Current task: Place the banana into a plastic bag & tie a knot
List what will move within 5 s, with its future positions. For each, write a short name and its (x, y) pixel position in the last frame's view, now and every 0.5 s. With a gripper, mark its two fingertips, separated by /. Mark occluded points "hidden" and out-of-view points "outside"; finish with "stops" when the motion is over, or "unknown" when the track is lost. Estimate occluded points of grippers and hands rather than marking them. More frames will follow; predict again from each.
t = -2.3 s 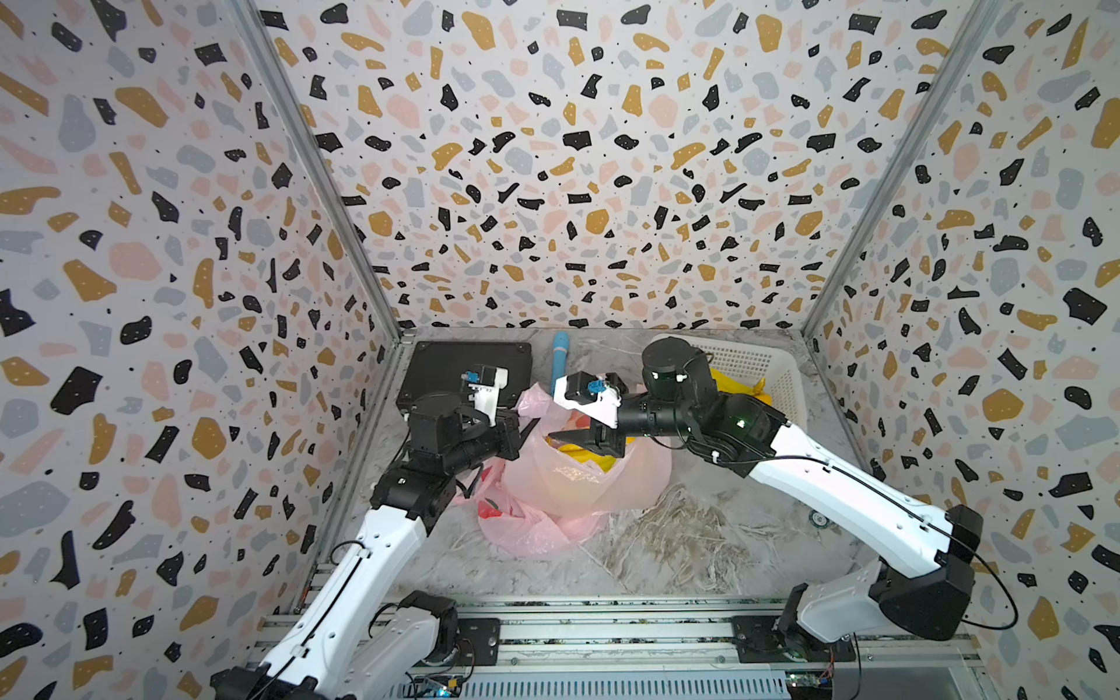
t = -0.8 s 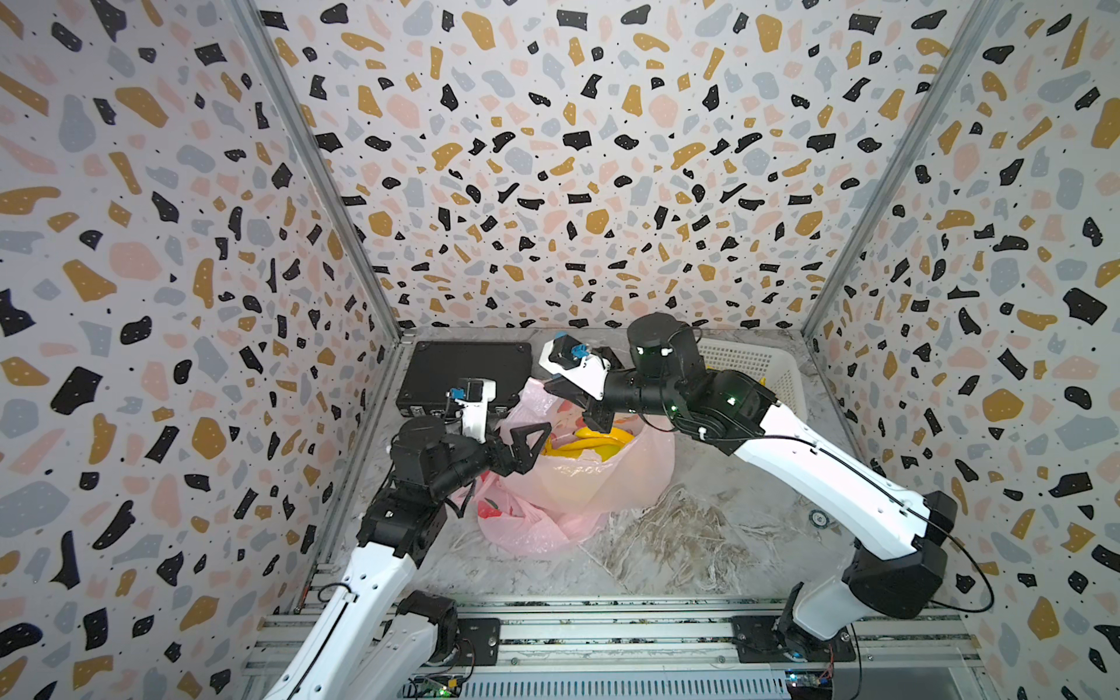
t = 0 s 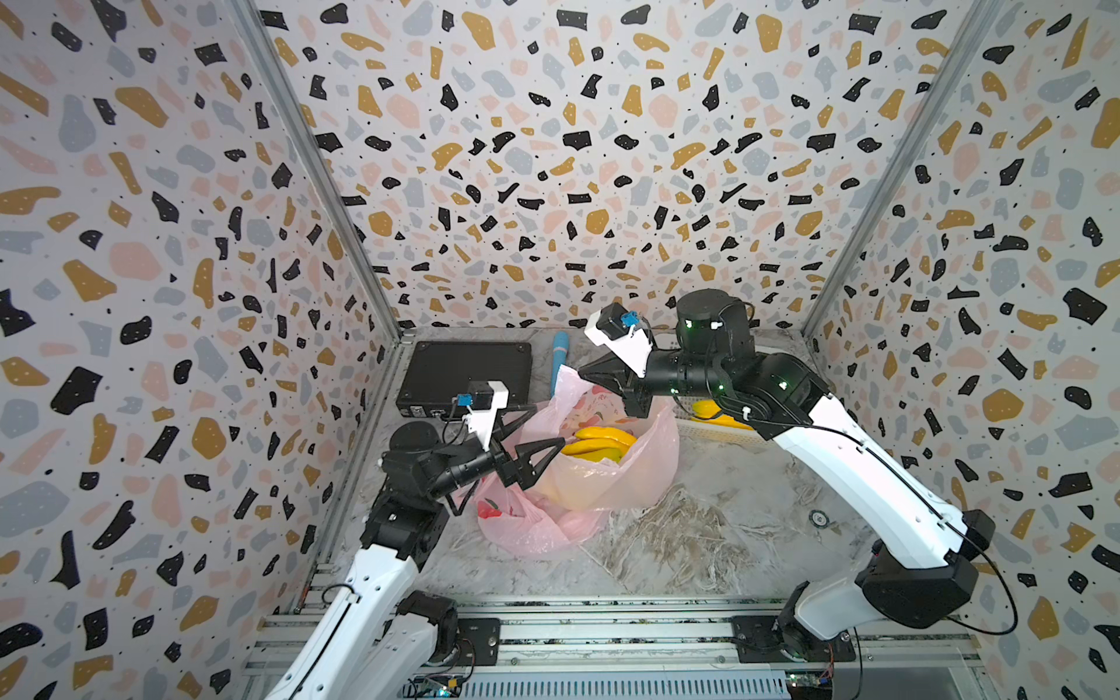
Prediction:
robot's left gripper: (535, 407)/(562, 438) (553, 384)/(575, 420) (584, 389)/(590, 404) (576, 398)/(577, 400) (574, 399)/(575, 400) (553, 393)/(581, 421) (523, 410)/(558, 442) (545, 411)/(570, 449) (556, 393)/(578, 425) (574, 406)/(577, 410) (550, 408)/(552, 409)
robot's right gripper: (579, 373)/(579, 373) (580, 369)/(580, 369) (577, 368)/(577, 368) (571, 378)/(579, 356) (560, 410)/(570, 362) (556, 383)/(556, 383) (576, 385)/(576, 385) (581, 397)/(581, 397) (573, 398)/(573, 398) (575, 381)/(575, 381) (590, 388)/(609, 343)

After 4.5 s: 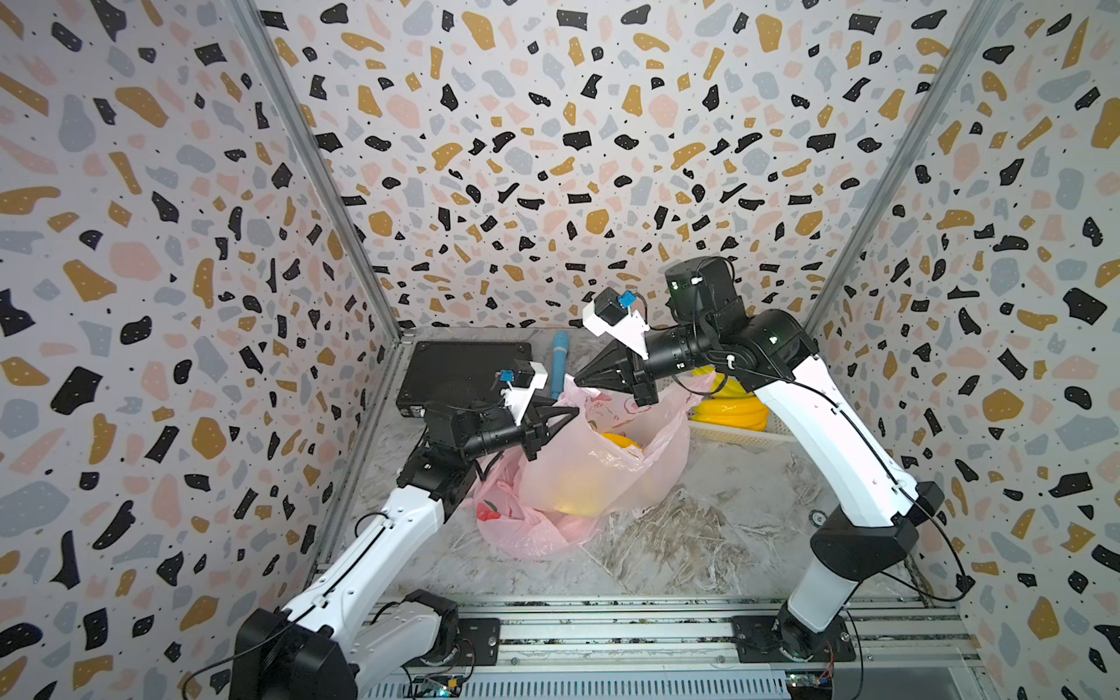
robot's left gripper: (574, 406)/(577, 410) (550, 408)/(552, 409) (529, 402)/(530, 403) (526, 400)/(527, 401) (523, 393)/(524, 394) (523, 396)/(524, 397) (522, 396)/(524, 397) (523, 396)/(524, 397) (523, 396)/(524, 397) (531, 399)/(532, 400) (538, 377)/(539, 378)
robot's right gripper: (575, 381)/(575, 381) (590, 388)/(609, 343) (653, 384)/(694, 352) (688, 370)/(716, 345) (668, 400)/(677, 366) (659, 394)/(662, 361) (659, 373)/(654, 351) (661, 384)/(653, 359) (633, 393)/(633, 376) (629, 393)/(629, 393) (646, 361)/(646, 361)

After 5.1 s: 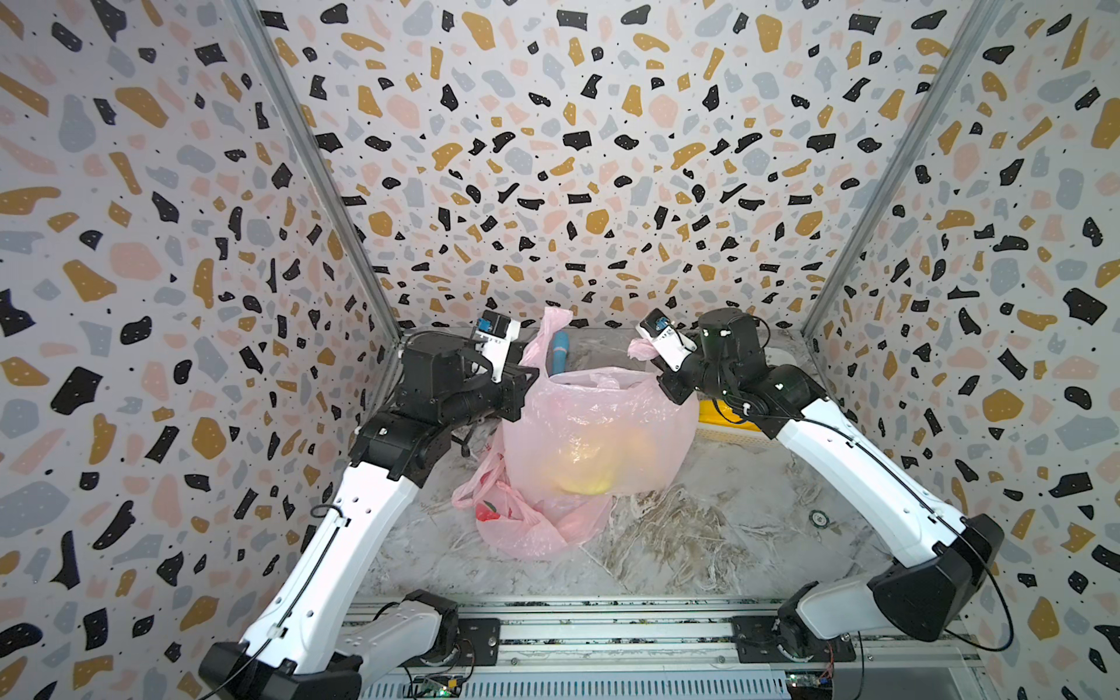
pink plastic bag: (597, 427) (591, 478) stops
yellow banana bunch: (586, 464) (590, 485) (594, 482) (597, 481) (597, 480) (594, 481) stops
robot's left gripper: (538, 373)/(539, 373) (555, 432)/(556, 433) (557, 426)/(558, 426) (559, 426)/(561, 427) (564, 429)/(566, 430) (570, 434)/(571, 435) (579, 442)/(580, 443) (572, 433)/(592, 457) (546, 424)/(581, 455) (541, 422)/(575, 450) (532, 418)/(570, 449)
robot's right gripper: (649, 358)/(649, 358) (634, 437)/(634, 436) (630, 444)/(665, 412) (660, 440)/(688, 408) (664, 437)/(680, 419) (652, 433)/(652, 433) (626, 464)/(626, 464) (623, 454)/(623, 454) stops

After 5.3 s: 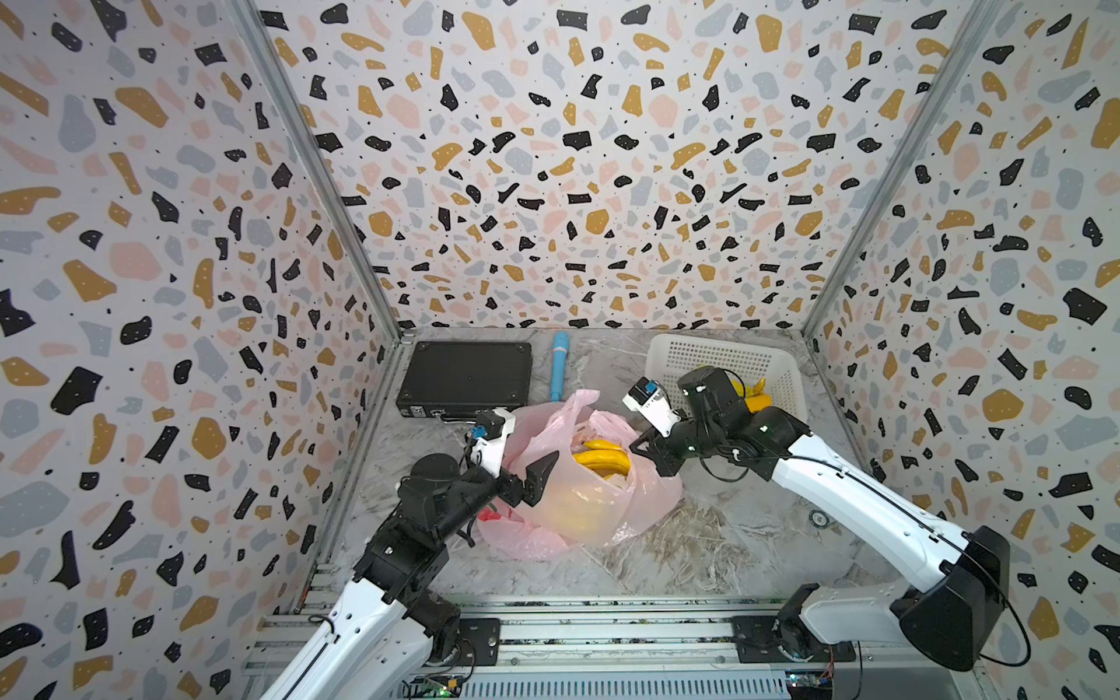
robot's left gripper: (515, 426)/(557, 452) (547, 435)/(554, 440) (570, 433)/(571, 434) (575, 446)/(578, 448) (573, 438)/(586, 455) (569, 430)/(592, 460) (578, 425)/(593, 444) (588, 432)/(589, 434) (589, 434)/(590, 435) (592, 442)/(593, 443) (591, 444)/(592, 445)
robot's right gripper: (629, 448)/(629, 448) (630, 446)/(630, 446) (631, 449)/(631, 449) (618, 446)/(618, 446) (612, 448)/(612, 448) (610, 447)/(610, 447) (611, 448)/(611, 448) (611, 447)/(611, 447) (616, 449)/(631, 427) (641, 445)/(669, 401) (627, 438)/(643, 400)

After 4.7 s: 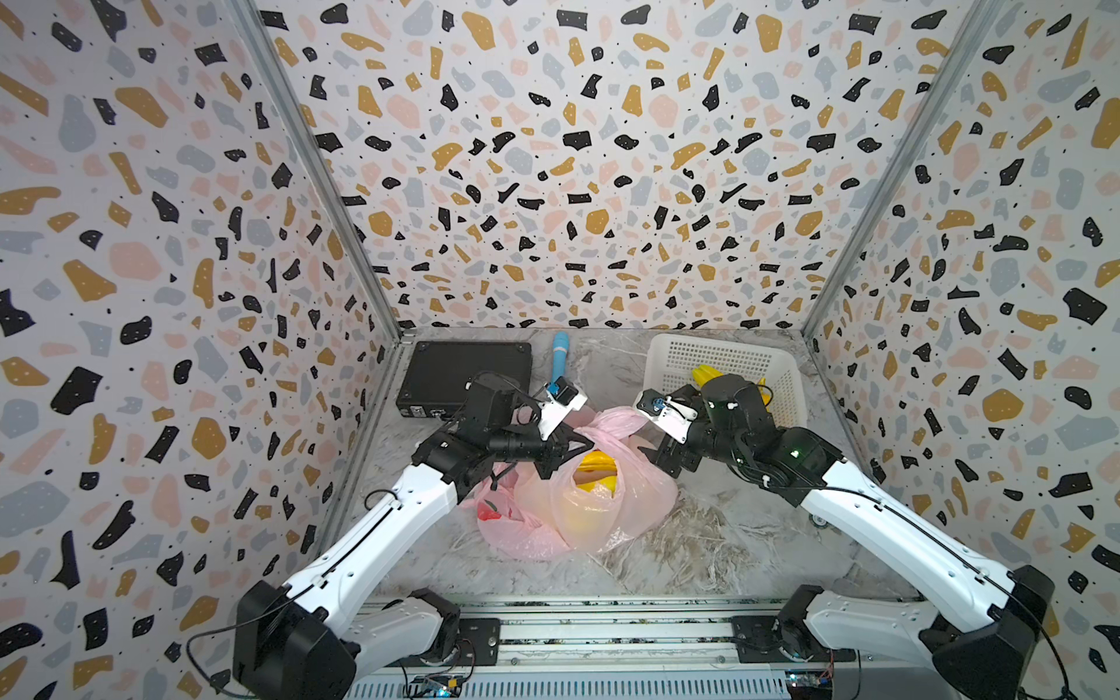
robot's right gripper: (637, 447)/(661, 401) (623, 442)/(632, 414) (619, 428)/(619, 428) (609, 461)/(616, 452) (638, 434)/(669, 406) (660, 391)/(683, 385) (634, 415)/(647, 408) (619, 444)/(624, 434) (616, 445)/(622, 432) (608, 451)/(618, 429) (604, 459)/(618, 433)

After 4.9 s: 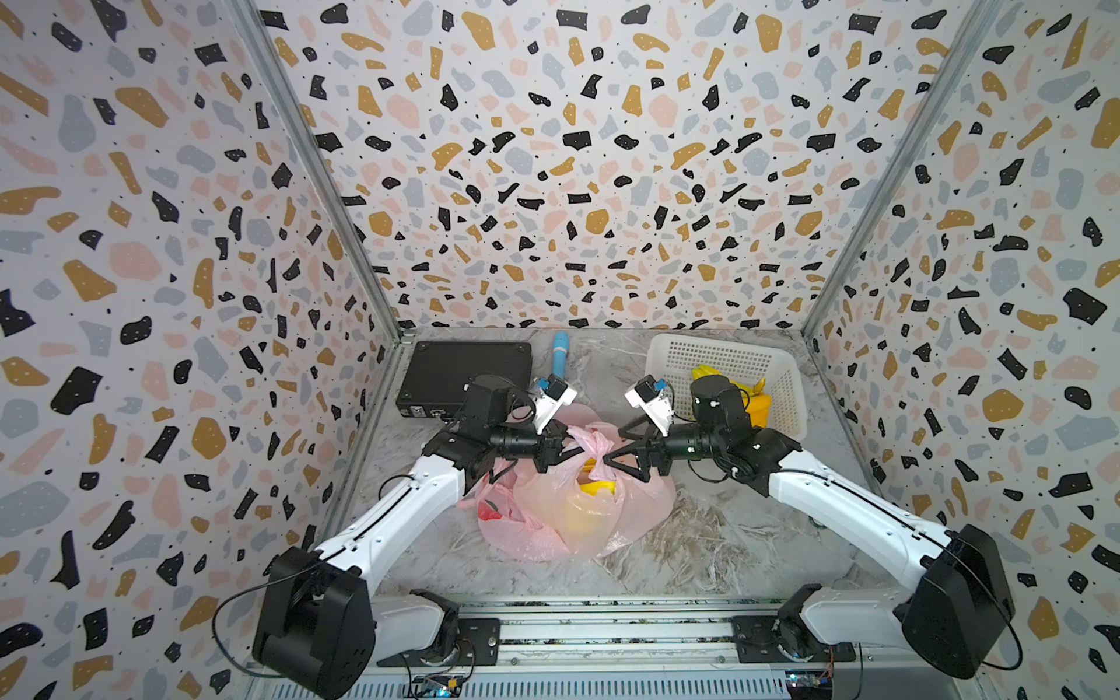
robot's right gripper: (605, 459)/(618, 434) (600, 460)/(615, 432) (594, 460)/(609, 431) (592, 455)/(603, 429) (589, 469)/(599, 444) (613, 451)/(630, 421) (645, 409)/(667, 403) (628, 432)/(638, 426) (629, 426)/(642, 418) (621, 445)/(629, 435) (614, 459)/(624, 443)

